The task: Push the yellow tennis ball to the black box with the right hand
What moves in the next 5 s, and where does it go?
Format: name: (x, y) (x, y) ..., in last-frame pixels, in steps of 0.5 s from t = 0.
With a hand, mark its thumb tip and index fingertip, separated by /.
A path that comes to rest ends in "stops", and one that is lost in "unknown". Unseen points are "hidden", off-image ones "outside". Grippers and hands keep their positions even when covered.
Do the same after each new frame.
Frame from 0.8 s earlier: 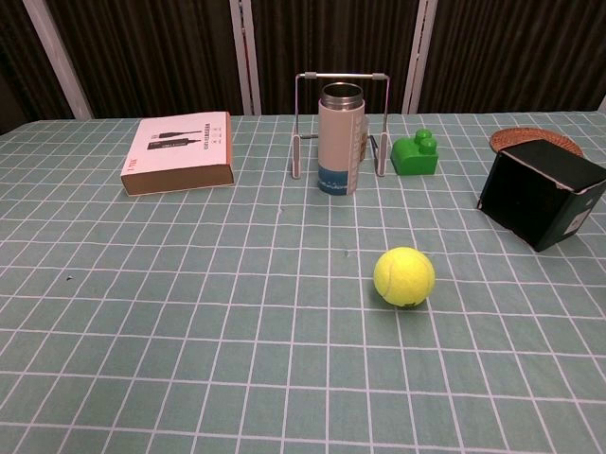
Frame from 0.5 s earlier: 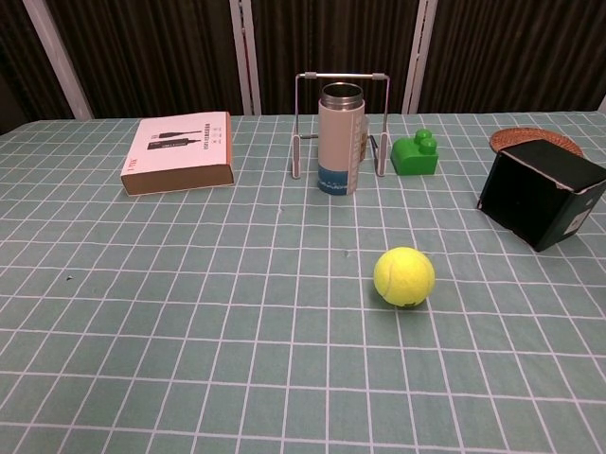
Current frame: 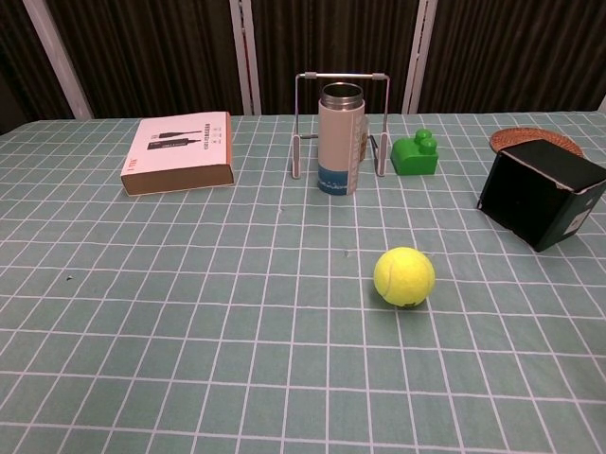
yellow tennis ball: (404, 276) (404, 276) (404, 276) (404, 276) (404, 276) (414, 262) (436, 238) (466, 217) (494, 202) (512, 201) (526, 200)
black and silver robot hand: outside (529, 441)/(476, 395) (436, 452)/(365, 340) (363, 420)/(329, 315) (357, 358)/(333, 276) (372, 301)/(352, 238) (390, 271)/(374, 215) (410, 248)/(395, 198) (434, 222)/(420, 178) (459, 201)/(447, 161) (474, 211)/(457, 169)

